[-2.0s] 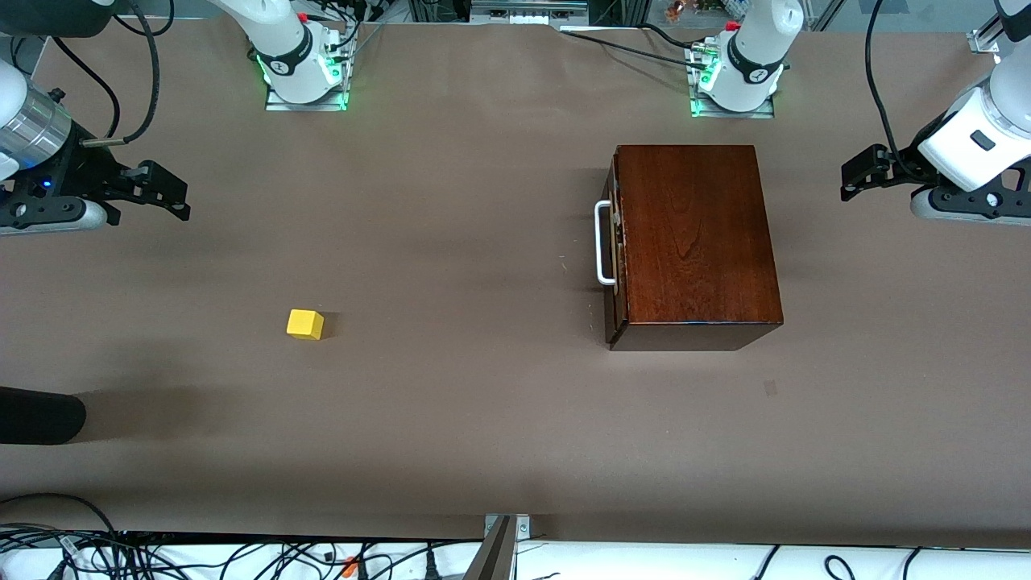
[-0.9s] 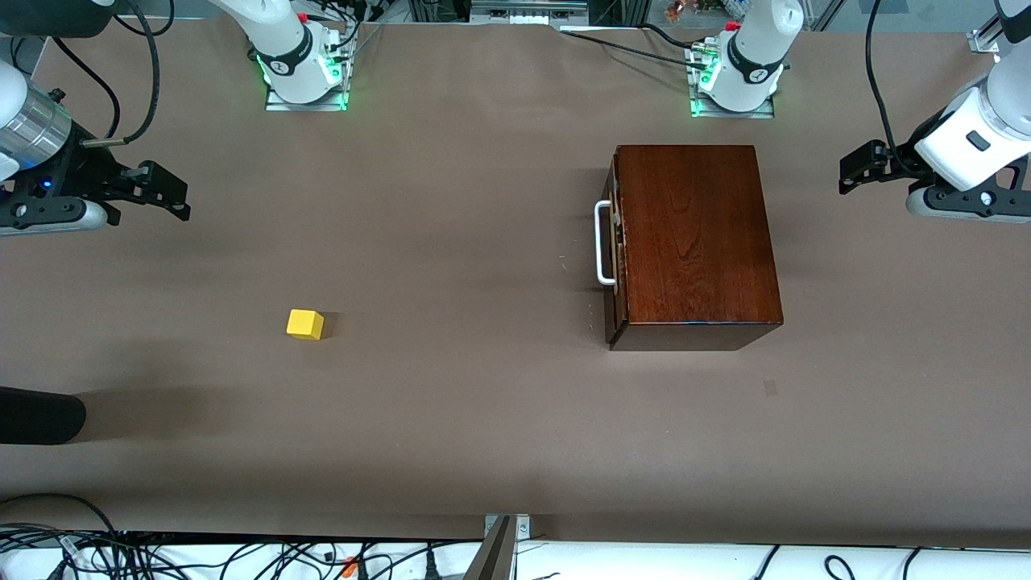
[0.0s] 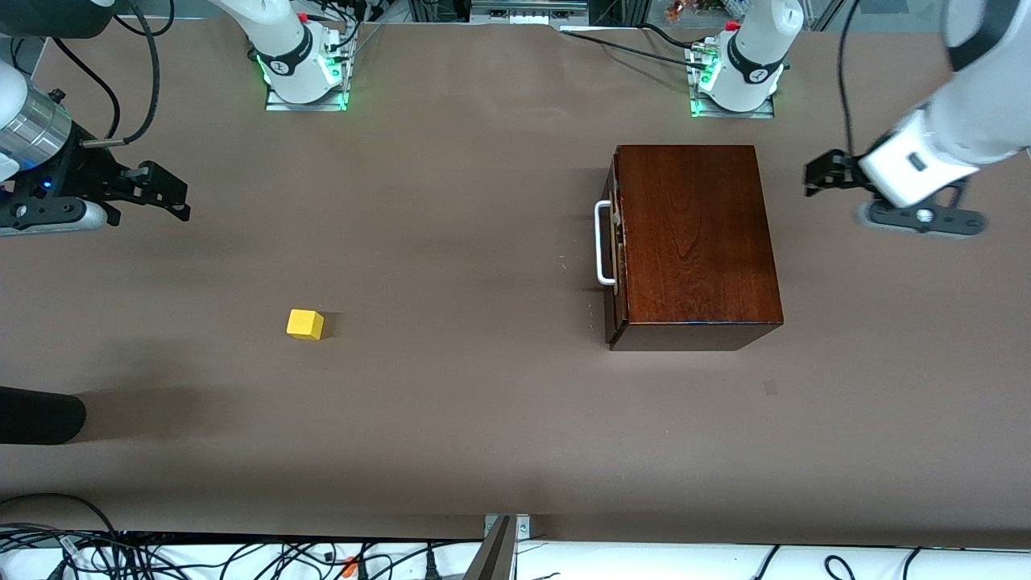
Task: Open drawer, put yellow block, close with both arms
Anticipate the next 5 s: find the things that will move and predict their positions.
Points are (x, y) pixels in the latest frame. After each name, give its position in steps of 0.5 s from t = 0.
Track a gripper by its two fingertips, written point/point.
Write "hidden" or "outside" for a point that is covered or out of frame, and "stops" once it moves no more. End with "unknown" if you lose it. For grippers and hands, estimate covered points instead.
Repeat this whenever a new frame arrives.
wooden drawer with white handle: (677, 245) (677, 245) (677, 245) (677, 245) (677, 245) (677, 245) (674, 245) (670, 245) (661, 245) (645, 245) (630, 245)
robot's left gripper: (806, 190)/(868, 199) (689, 201)/(747, 207) (579, 211)/(631, 212) (553, 228)/(599, 228) (560, 238)/(604, 237) (565, 245)/(608, 245) (564, 247)/(607, 244) (556, 248)/(599, 244) (541, 248)/(585, 244) (519, 248)/(563, 244) (506, 247)/(550, 244)

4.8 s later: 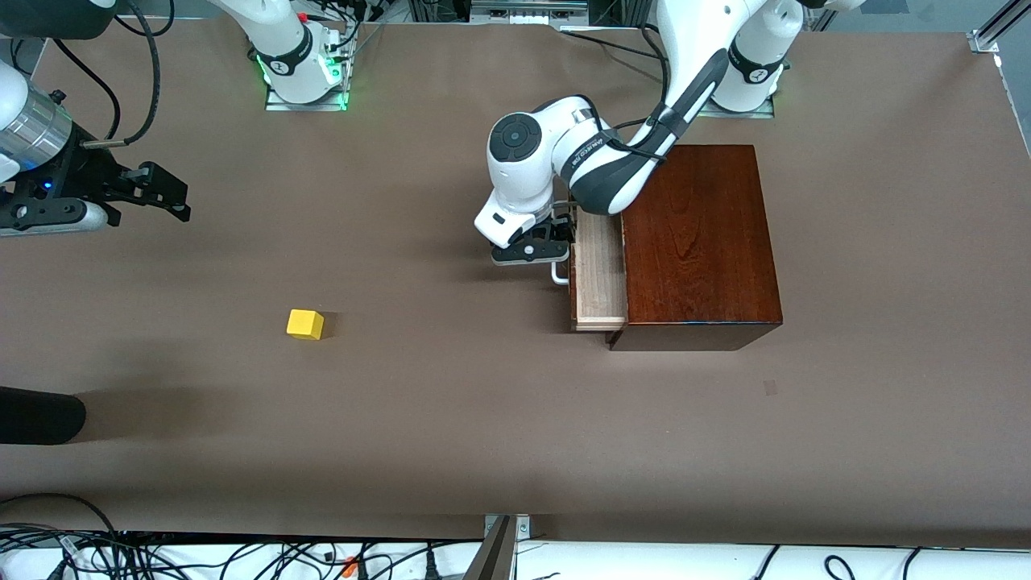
yellow block: (304, 324) (304, 324) (304, 324) (304, 324) (304, 324) (304, 324) (304, 324) (304, 324) (308, 323) (329, 316) (349, 309)
robot's left gripper: (510, 247)/(555, 244) (499, 246)/(544, 244) (520, 234)/(567, 229) (616, 240)/(675, 240) (737, 229)/(799, 235) (836, 214)/(898, 225) (831, 195)/(894, 206) (829, 193)/(891, 202) stops
robot's right gripper: (121, 220)/(185, 216) (121, 220)/(185, 216) (121, 220)/(185, 216) (122, 220)/(185, 216) (123, 233)/(187, 229) (173, 274)/(231, 270) (250, 317)/(298, 314) (272, 318)/(316, 320) (287, 319)/(321, 323) (292, 324)/(317, 326) (329, 308)/(358, 306)

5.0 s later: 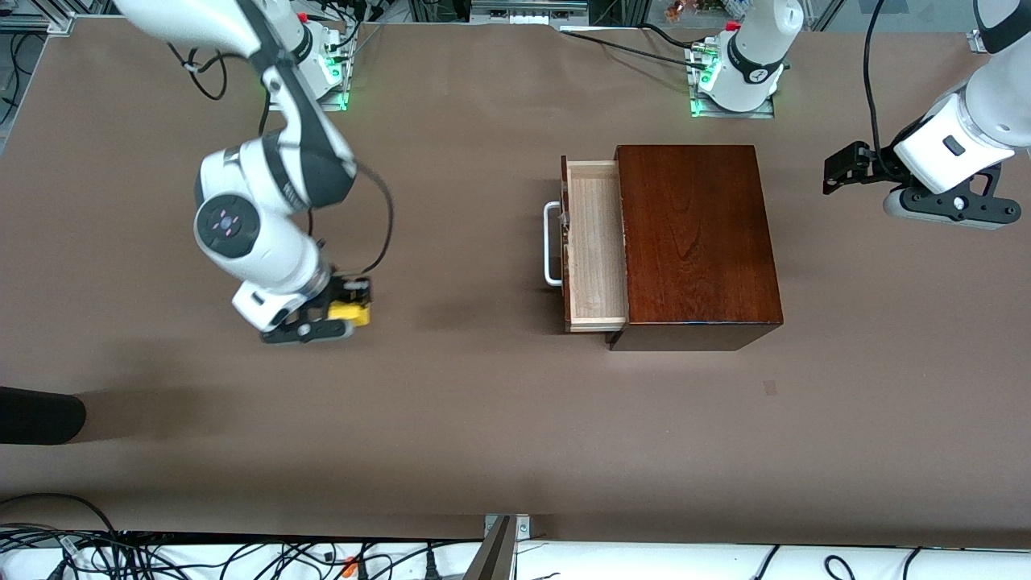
yellow block: (350, 309) (475, 249) (569, 201) (591, 194) (589, 202) (587, 214) (586, 221) stops
robot's left gripper: (827, 188)/(889, 197) (827, 187)/(889, 196) (827, 187)/(889, 196) (827, 187)/(889, 196) (827, 187)/(889, 196) (827, 187)/(889, 196) (827, 187)/(889, 196) (827, 187)/(889, 196) (827, 186)/(889, 195) (820, 175)/(882, 189) (717, 162)/(762, 201)
robot's right gripper: (331, 307)/(359, 305) (451, 251)/(479, 237) (561, 202)/(579, 181) (585, 205)/(592, 183) (585, 212)/(588, 191) (583, 223)/(585, 202) (583, 230)/(583, 209) (579, 240)/(579, 213) (572, 233)/(575, 195) (465, 236)/(495, 192) (222, 209)/(290, 165)

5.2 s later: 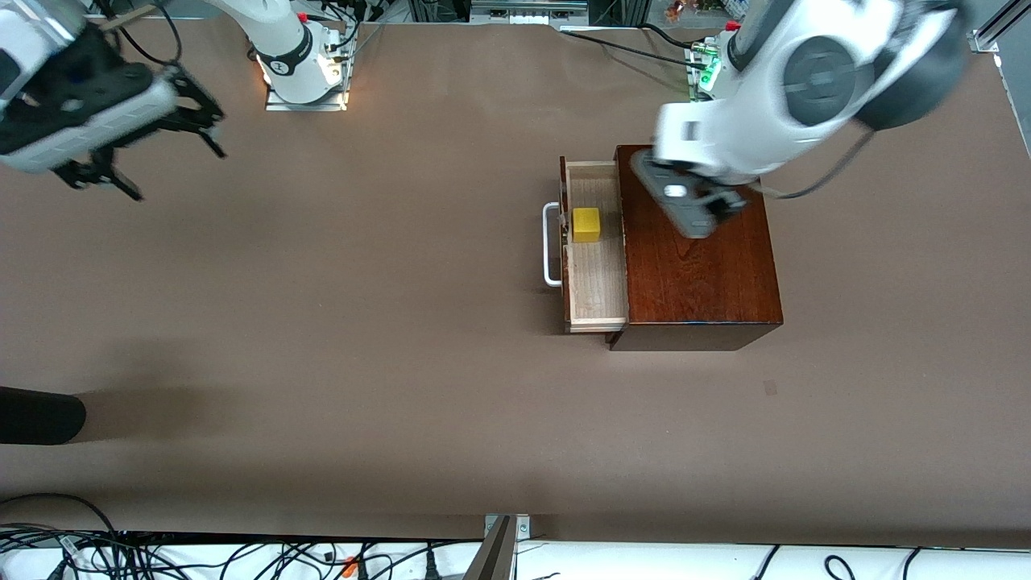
yellow block: (586, 224) (586, 224) (586, 224) (589, 224) (610, 225) hidden hidden hidden hidden hidden hidden
wooden drawer with white handle: (625, 245) (625, 245) (625, 245) (628, 245) (651, 245) (673, 245) stops
robot's left gripper: (667, 162)/(702, 208) (535, 190)/(548, 239) (509, 202)/(507, 245) (537, 219)/(533, 262) (564, 219)/(559, 262) (586, 228)/(582, 272) (591, 229)/(587, 273) (589, 230)/(586, 274) (557, 198)/(577, 242) (615, 173)/(658, 210) (765, 195)/(824, 221)
robot's right gripper: (148, 195)/(223, 156) (111, 175)/(182, 152) (126, 196)/(190, 185) (131, 196)/(194, 193) (116, 194)/(181, 192) stops

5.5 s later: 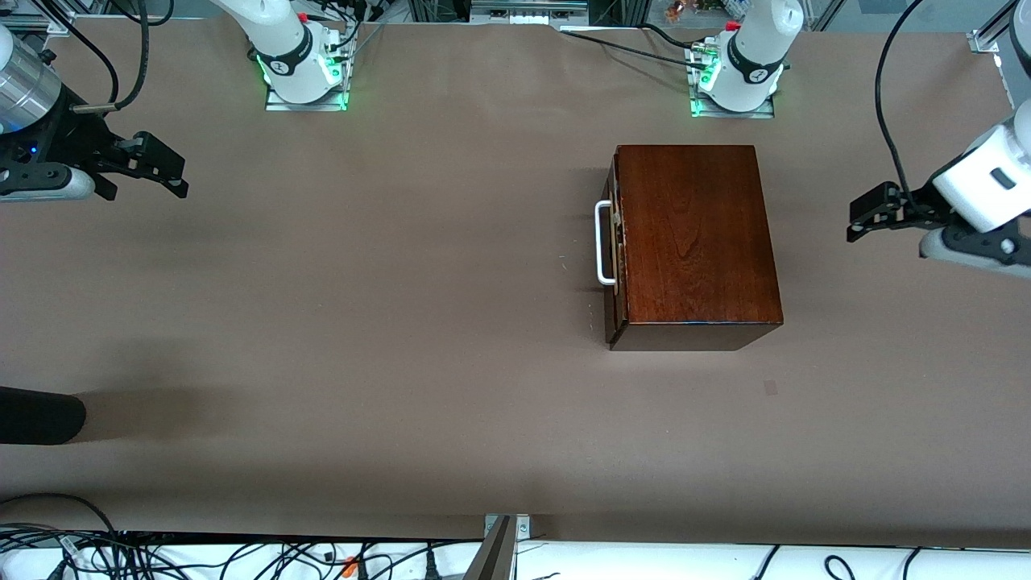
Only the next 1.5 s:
robot's left gripper: (851, 236)/(917, 250) (859, 218)/(924, 222) (849, 212)/(914, 216) (846, 202)/(910, 206)

